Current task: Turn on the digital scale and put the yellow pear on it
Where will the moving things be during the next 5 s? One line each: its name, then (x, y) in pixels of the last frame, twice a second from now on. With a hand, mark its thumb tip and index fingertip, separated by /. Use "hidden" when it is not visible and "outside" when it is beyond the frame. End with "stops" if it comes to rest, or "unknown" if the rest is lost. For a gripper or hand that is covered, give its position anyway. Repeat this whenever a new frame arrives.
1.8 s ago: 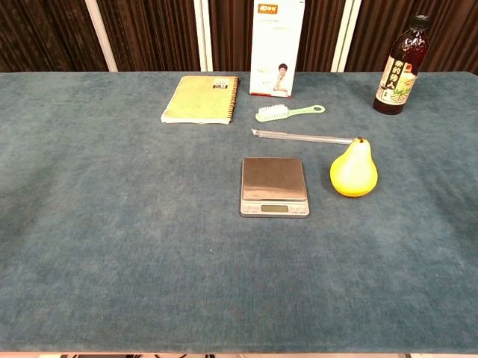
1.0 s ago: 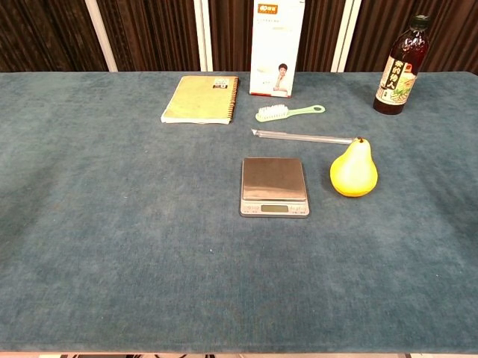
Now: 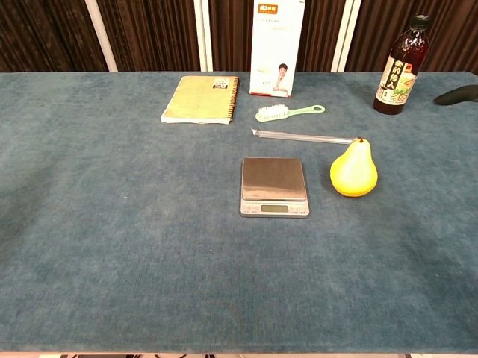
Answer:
right robot hand: (477, 168)/(435, 101) (434, 210)/(343, 149) (366, 232)/(281, 175) (328, 241)/(254, 187) (318, 246)/(250, 194) (310, 251)/(246, 201) (309, 254)/(246, 206) (310, 255)/(247, 207) (310, 256)/(247, 207) (307, 254)/(247, 207) (293, 208)/(251, 153)

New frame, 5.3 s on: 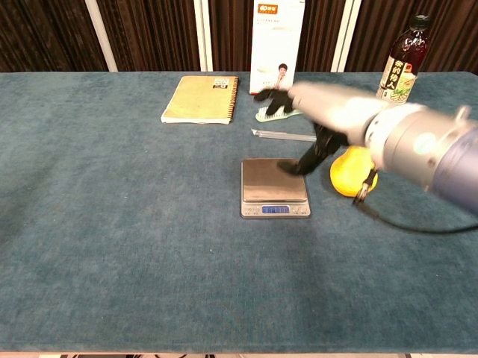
yellow pear: (354, 169) (354, 169) (354, 169) (354, 169) (353, 169) (353, 169) (341, 159) (306, 133) (281, 149) (281, 163) (285, 169)
right robot hand: (280, 165)/(255, 98) (330, 135)/(311, 73) (357, 165)/(338, 108) (359, 183)/(342, 130) (347, 186)/(331, 132) (345, 186)/(330, 131) (333, 176)/(318, 121) (299, 151)/(283, 95) (271, 168)/(256, 110) (271, 182)/(253, 121) (273, 186)/(253, 116)

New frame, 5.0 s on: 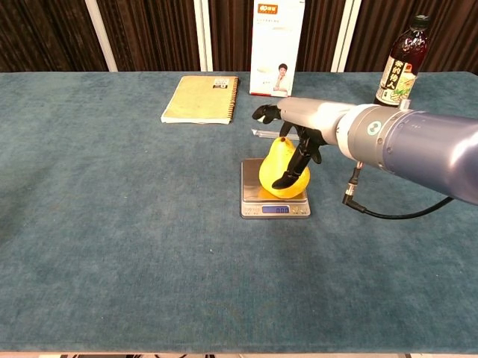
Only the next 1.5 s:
right robot hand: (273, 186)/(253, 116) (300, 152)/(278, 73) (342, 120)/(317, 31) outside

